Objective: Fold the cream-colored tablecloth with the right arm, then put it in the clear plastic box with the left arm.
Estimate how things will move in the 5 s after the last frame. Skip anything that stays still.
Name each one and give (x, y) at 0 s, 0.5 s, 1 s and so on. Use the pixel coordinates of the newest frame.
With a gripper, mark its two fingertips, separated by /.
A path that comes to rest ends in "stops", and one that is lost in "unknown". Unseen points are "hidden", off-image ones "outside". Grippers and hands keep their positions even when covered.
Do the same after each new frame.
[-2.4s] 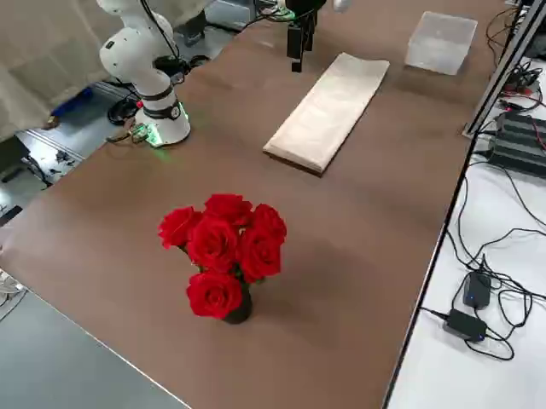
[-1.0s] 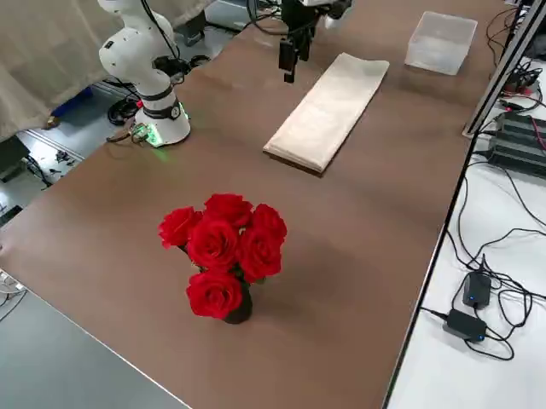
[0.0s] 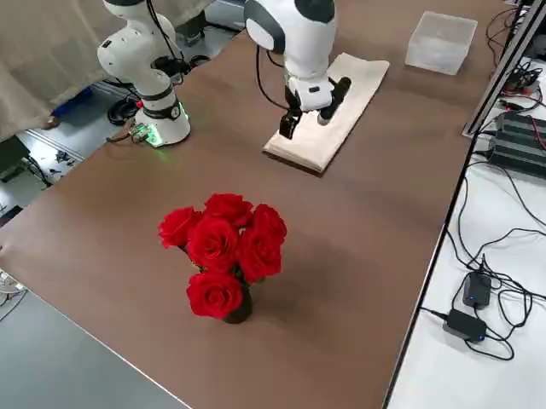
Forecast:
robot's right gripper: (289, 136)/(304, 112) (289, 155)/(304, 131) (288, 159)/(302, 136) (287, 163)/(301, 140) (286, 165)/(300, 143) (286, 167)/(298, 145) (285, 170)/(299, 150) (287, 170)/(302, 151) (291, 167)/(305, 149) (293, 166)/(302, 155) (296, 162)/(301, 155)

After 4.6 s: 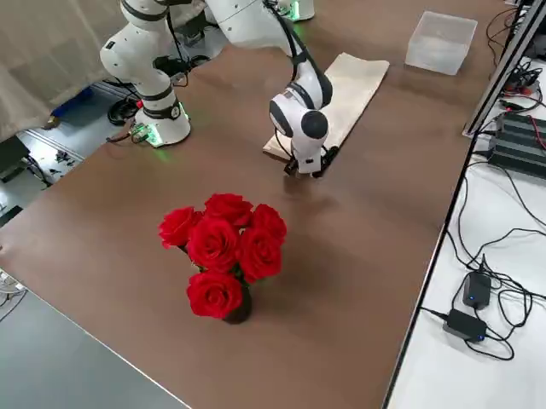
cream-colored tablecloth: (328, 111) (328, 110) (328, 110) (328, 110) (329, 105) (330, 100) (330, 97) (331, 92) (331, 86) (333, 81) (336, 77)
robot's right gripper: (294, 165)/(301, 155) (296, 162)/(301, 155) (299, 157)/(301, 156) (299, 156)/(301, 155) (307, 138)/(308, 137) (302, 134)/(303, 132) (302, 128)/(303, 126) (309, 101)/(311, 99) (320, 73)/(322, 72) (327, 53)/(328, 52) (339, 38)/(341, 37)

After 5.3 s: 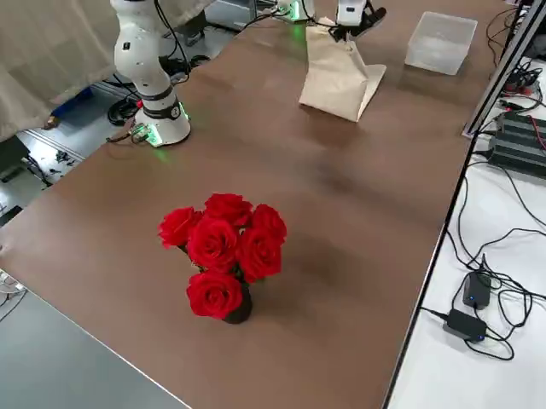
cream-colored tablecloth: (338, 74) (341, 80) (342, 82) (342, 82) (342, 83) (343, 82) (343, 82) (344, 82) (344, 82) (344, 85) (345, 87)
robot's right gripper: (342, 40)/(344, 39) (343, 52)/(344, 51) (342, 61)/(344, 60) (340, 55)/(341, 54) (344, 56)/(345, 55) (349, 56)/(350, 55) (352, 60)/(354, 59) (355, 58)/(357, 57) (353, 59)/(360, 54) (352, 59)/(361, 53) (362, 62)/(371, 57)

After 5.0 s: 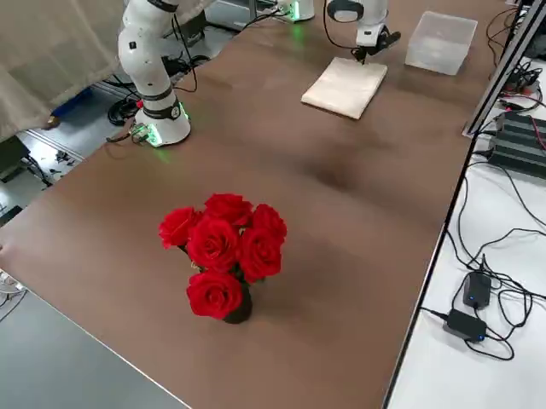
robot's left gripper: outside outside outside outside outside outside outside (383, 30)/(389, 27) (368, 59)/(375, 55) (365, 67)/(371, 64) (365, 70)/(368, 69)
robot's right gripper: (362, 62)/(371, 57) (364, 74)/(373, 68) (362, 75)/(370, 68) (358, 82)/(368, 72) (339, 104)/(351, 91) (307, 98)/(323, 81) (284, 70)/(310, 49) (281, 45)/(308, 23) (296, 46)/(317, 26) (291, 64)/(309, 42) (293, 64)/(315, 43)

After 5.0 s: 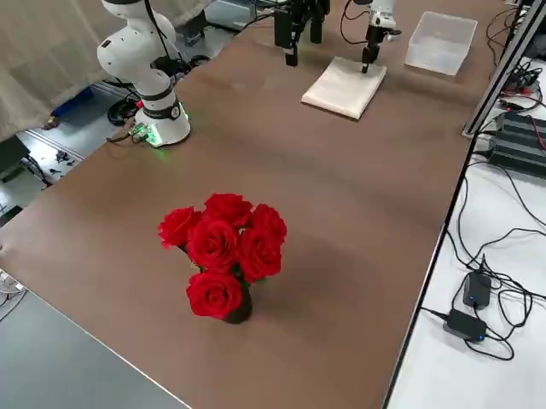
cream-colored tablecloth: (345, 87) (347, 83) (353, 68) (355, 59) (352, 60) (345, 65) (339, 69) (337, 73) (336, 78) stops
robot's left gripper: (365, 70)/(368, 69) (368, 70)/(368, 69) (375, 47)/(376, 47) (377, 35)/(378, 35) (364, 35)/(365, 34) (351, 44)/(352, 44) (349, 61)/(350, 60) (347, 63)/(352, 59) (357, 51)/(363, 45) (375, 39)/(380, 33) (378, 45)/(381, 42)
robot's right gripper: (293, 64)/(315, 43) (303, 62)/(324, 42) (302, 57)/(325, 38) stops

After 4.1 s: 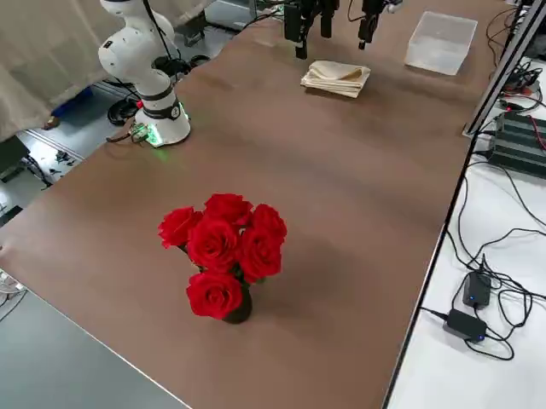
cream-colored tablecloth: (336, 78) (336, 78) (336, 78) (336, 78) (336, 78) (336, 78) (336, 78) (336, 79) (336, 79) (342, 74) (358, 62)
robot's left gripper: (363, 47)/(369, 41) (376, 37)/(381, 32) (374, 48)/(378, 44) (358, 60)/(365, 56) (357, 59)/(364, 58) (355, 58)/(361, 61) (352, 65)/(355, 67) (355, 69)/(357, 71) (355, 73)/(356, 74) (355, 74)/(356, 74) (368, 63)/(368, 64)

